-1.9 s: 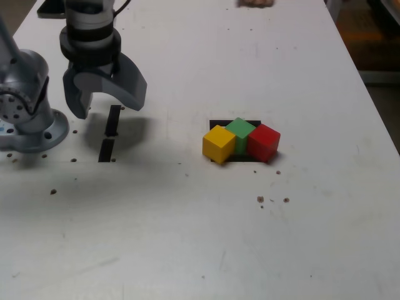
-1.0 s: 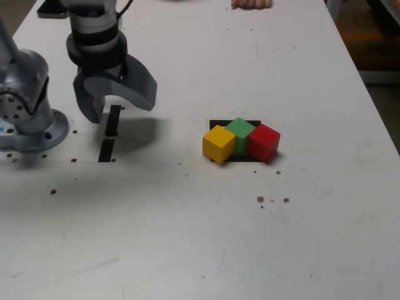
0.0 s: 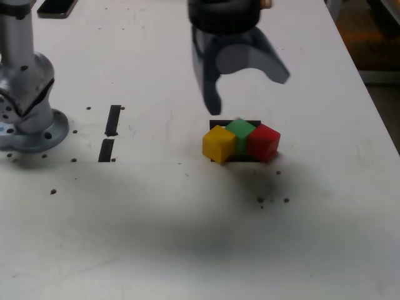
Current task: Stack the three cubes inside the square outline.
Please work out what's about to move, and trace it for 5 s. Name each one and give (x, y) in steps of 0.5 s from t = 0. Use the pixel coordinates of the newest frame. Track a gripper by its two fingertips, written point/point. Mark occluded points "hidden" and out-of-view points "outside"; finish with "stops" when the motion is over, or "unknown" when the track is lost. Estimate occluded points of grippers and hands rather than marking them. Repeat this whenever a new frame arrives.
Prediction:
red cube: (263, 143) (263, 143) (263, 143) (263, 143) hidden (264, 143) (267, 143) (280, 127) (289, 90) (292, 74) (275, 98)
green cube: (240, 136) (240, 136) (240, 136) (240, 136) (240, 136) (238, 136) (236, 132) (235, 131) (233, 128) stops
gripper: (271, 97)/(211, 104) (324, 142)/(262, 152) (321, 135)/(268, 150) (305, 145)/(254, 159) (316, 145)/(269, 163) (305, 142)/(262, 159) (284, 155)/(263, 164) (274, 149)/(274, 149) (280, 111)/(280, 111) (291, 88)/(291, 88) (277, 115)/(277, 115)

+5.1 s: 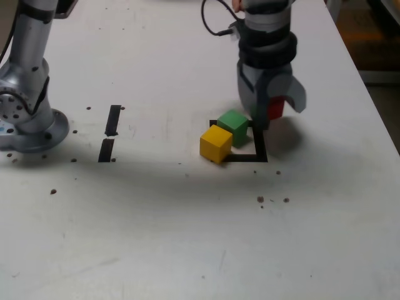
red cube: (271, 105) (201, 118) (157, 118) (206, 81) (229, 106) (240, 120) (237, 123) (234, 126) (234, 129) stops
yellow cube: (216, 144) (188, 159) (166, 171) stops
green cube: (233, 127) (169, 144) (119, 157) stops
gripper: (269, 121)/(269, 121) (208, 137)/(208, 137) (149, 138)/(149, 138) (202, 95)/(202, 96) (232, 121)/(228, 121) (240, 142)/(229, 141) (240, 141)/(224, 140) (257, 143)/(225, 142) (266, 152)/(221, 149) (262, 125)/(214, 124) (210, 120)/(160, 117)

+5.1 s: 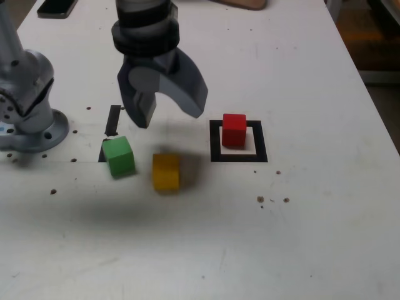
yellow cube: (166, 171) (166, 171) (166, 171) (167, 173) (180, 159) (204, 130) (226, 103) (233, 106) (237, 110) (241, 114) (238, 114)
gripper: (206, 125)/(156, 121) (202, 159)/(152, 151) (203, 176)/(154, 167) (187, 182)/(161, 177) (163, 177)/(157, 176) (168, 126)/(162, 125) (220, 106)/(214, 106) (228, 109)/(222, 109) (234, 113)/(228, 113) (242, 119)/(231, 118) (240, 115)/(225, 115)

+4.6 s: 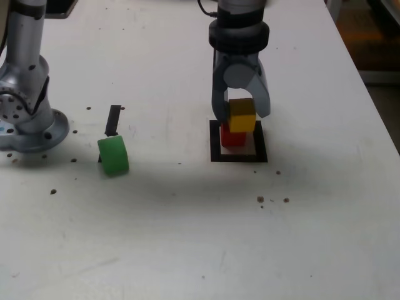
yellow cube: (242, 115) (237, 114) (232, 114) stops
green cube: (113, 155) (113, 155) (113, 155) (113, 155) (113, 155) (113, 155) (113, 155) (113, 155) (113, 155) (114, 155) (127, 142)
gripper: (244, 119)/(231, 119) (238, 112)/(224, 111) (247, 117)/(215, 115) (257, 117)/(215, 114) (265, 96)/(216, 95) (204, 84)/(145, 78) (152, 104)/(94, 94) (143, 143)/(88, 136) (142, 154)/(89, 148) (139, 159)/(99, 156) (122, 155)/(109, 154)

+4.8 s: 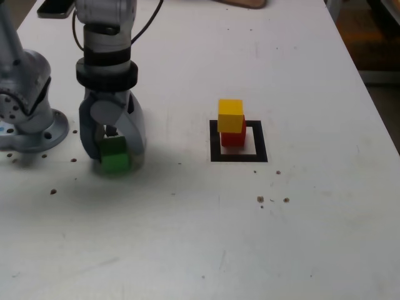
green cube: (114, 155) (145, 123) (176, 92) (207, 60) (217, 76) (226, 92) (231, 94) (235, 96) stops
gripper: (122, 155)/(108, 154) (130, 143)/(117, 142) (147, 83)/(133, 81) (215, 62)/(201, 61) (235, 85)/(220, 83) (244, 95)/(219, 91) (255, 98)/(222, 92) (278, 99)/(225, 91) (270, 65)/(211, 60) (190, 82)/(134, 74) (179, 115)/(126, 107)

